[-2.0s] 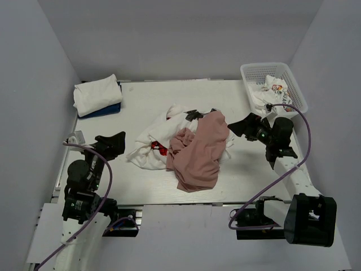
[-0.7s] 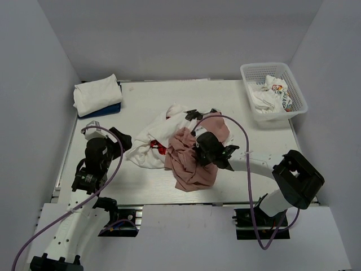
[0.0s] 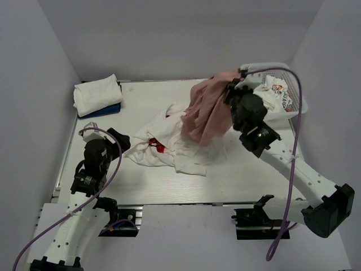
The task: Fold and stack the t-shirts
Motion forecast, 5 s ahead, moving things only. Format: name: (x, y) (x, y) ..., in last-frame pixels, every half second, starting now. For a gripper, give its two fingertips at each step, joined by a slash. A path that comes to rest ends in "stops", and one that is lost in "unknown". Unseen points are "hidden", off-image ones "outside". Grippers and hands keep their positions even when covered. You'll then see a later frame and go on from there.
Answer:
pink t-shirt: (210, 107) (284, 40) (274, 80) (271, 90) stops
white t-shirt with dark print: (201, 135) (201, 135) (201, 135) (201, 135) (201, 131) (199, 94) (233, 66) (301, 66) (283, 93) stops
robot's left gripper: (112, 146)/(127, 136) (113, 148)/(128, 138) (111, 152)/(126, 140) (112, 154)/(127, 142) (114, 156)/(129, 144) (114, 157)/(129, 145) (115, 157)/(129, 146) (115, 158)/(129, 147) (116, 159)/(130, 148) (125, 158)/(132, 153) (129, 149)/(129, 149)
robot's right gripper: (230, 81)/(231, 81) (286, 10)/(287, 10) (267, 66)/(284, 70) (205, 92)/(222, 88) (205, 130)/(205, 130) (210, 70)/(210, 70) (254, 29)/(254, 29) (296, 48)/(296, 48) (262, 75)/(280, 79) (203, 85)/(217, 74) (201, 119)/(214, 113)

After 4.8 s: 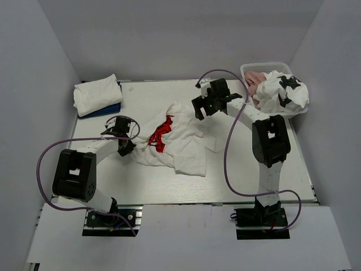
white t-shirt with red Coca-Cola print: (179, 141) (177, 140) (181, 124) (185, 112) (184, 127) (182, 142) (184, 140) (187, 140) (195, 142) stops
robot's left gripper: (129, 152)/(129, 152) (126, 144)/(126, 144) (122, 133)/(122, 133) (87, 105)/(87, 105) (92, 120)/(92, 120) (110, 164)/(123, 151) (121, 147)/(134, 138) (125, 166)/(139, 156) (121, 172)/(134, 161) (128, 186)/(140, 176) (133, 178)/(133, 178)
robot's right gripper: (196, 116)/(208, 108) (199, 117)/(212, 114) (209, 110)/(209, 110) (261, 62)/(261, 62) (259, 64)/(259, 64) (219, 122)/(236, 122) (193, 141)/(208, 139) (207, 137)/(222, 141) (221, 129)/(237, 132) (225, 146)/(242, 149) (231, 173)/(248, 178)

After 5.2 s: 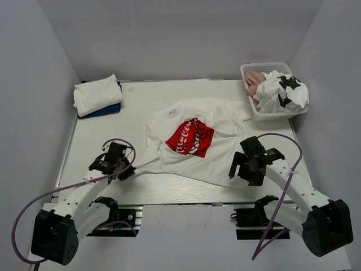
white t-shirt with red Coca-Cola print: (195, 142) (195, 142) (192, 127) (183, 113) (185, 127) (180, 99) (170, 55) (175, 116) (173, 124) (178, 127) (178, 133)
robot's left gripper: (134, 173)/(134, 173) (134, 171)/(134, 171) (134, 137)/(134, 137) (88, 88)/(88, 88) (60, 70)/(60, 70) (102, 32)/(102, 32) (70, 51)/(70, 51) (137, 156)/(137, 156) (139, 165)/(139, 165) (134, 174)/(135, 174) (125, 163)/(140, 151)
robot's right gripper: (231, 178)/(248, 184) (233, 187)/(242, 190) (231, 134)/(231, 134) (276, 74)/(276, 74) (294, 57)/(294, 57) (244, 34)/(244, 34) (261, 36)/(261, 36) (230, 131)/(230, 131) (233, 123)/(233, 123) (243, 155)/(246, 156) (230, 136)/(248, 141)

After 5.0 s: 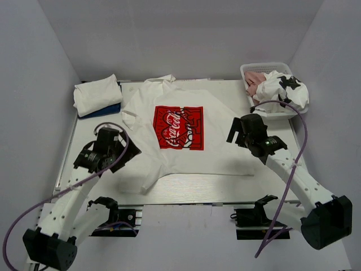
white t-shirt with red Coca-Cola print: (178, 133) (178, 133) (177, 137) (176, 139) (176, 138) (177, 135) (177, 134) (177, 134) (177, 134) (177, 136) (170, 142)
robot's left gripper: (125, 163)/(140, 151) (132, 148)/(147, 139) (123, 180)/(138, 169) (123, 151)/(138, 140) (130, 123)/(145, 117) (132, 113)/(146, 107) (136, 113)/(152, 109) (127, 124)/(144, 118) (121, 125)/(138, 117) (119, 129)/(136, 122) (119, 137)/(136, 129)
robot's right gripper: (230, 136)/(248, 140) (219, 140)/(235, 143) (218, 147)/(234, 150) (213, 131)/(229, 134) (209, 119)/(224, 122) (210, 113)/(225, 115) (211, 98)/(225, 93) (217, 106)/(224, 104) (219, 110)/(223, 109) (220, 109)/(220, 109) (191, 137)/(192, 136)

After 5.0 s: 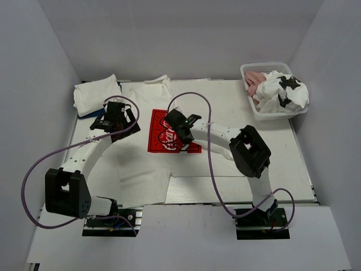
white t-shirt with red Coca-Cola print: (169, 142) (171, 141) (171, 141) (171, 141) (173, 140) (177, 136) (177, 136) (177, 136) (178, 134) (180, 129) (180, 129)
robot's left gripper: (119, 137)/(136, 130) (123, 143)/(139, 136) (125, 149)/(141, 143) (124, 149)/(140, 142) (124, 149)/(140, 142) (122, 150)/(138, 143) (122, 149)/(138, 142) (123, 128)/(140, 121) (129, 126)/(145, 121) (130, 119)/(145, 114) (119, 145)/(136, 136)
robot's right gripper: (189, 139)/(192, 138) (181, 134)/(196, 126) (193, 125)/(206, 119) (196, 122)/(200, 120) (206, 115)/(206, 115) (236, 91)/(236, 91) (224, 95)/(238, 89) (212, 102)/(228, 101) (213, 110)/(227, 112) (213, 102)/(227, 104) (212, 112)/(229, 113)

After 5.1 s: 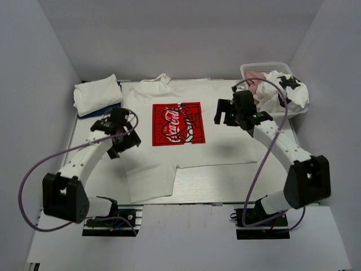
white t-shirt with red Coca-Cola print: (180, 129) (180, 129) (180, 129) (180, 129) (179, 130) (178, 131) (179, 128) (180, 120) (182, 115) stops
robot's left gripper: (120, 155)/(137, 146) (128, 199)/(145, 189) (145, 199)/(146, 198) (140, 193)/(140, 193) (140, 198)/(140, 197) (143, 197)/(143, 197) (153, 153)/(154, 153) (144, 121)/(144, 121) (140, 117)/(143, 116) (130, 121)/(146, 113) (129, 150)/(145, 142)
robot's right gripper: (215, 119)/(232, 120) (221, 125)/(238, 130) (223, 131)/(239, 137) (237, 155)/(254, 163) (237, 159)/(250, 165) (242, 169)/(242, 169) (236, 148)/(236, 148) (234, 126)/(234, 126) (235, 117)/(235, 117) (222, 114)/(237, 120) (218, 126)/(232, 132)

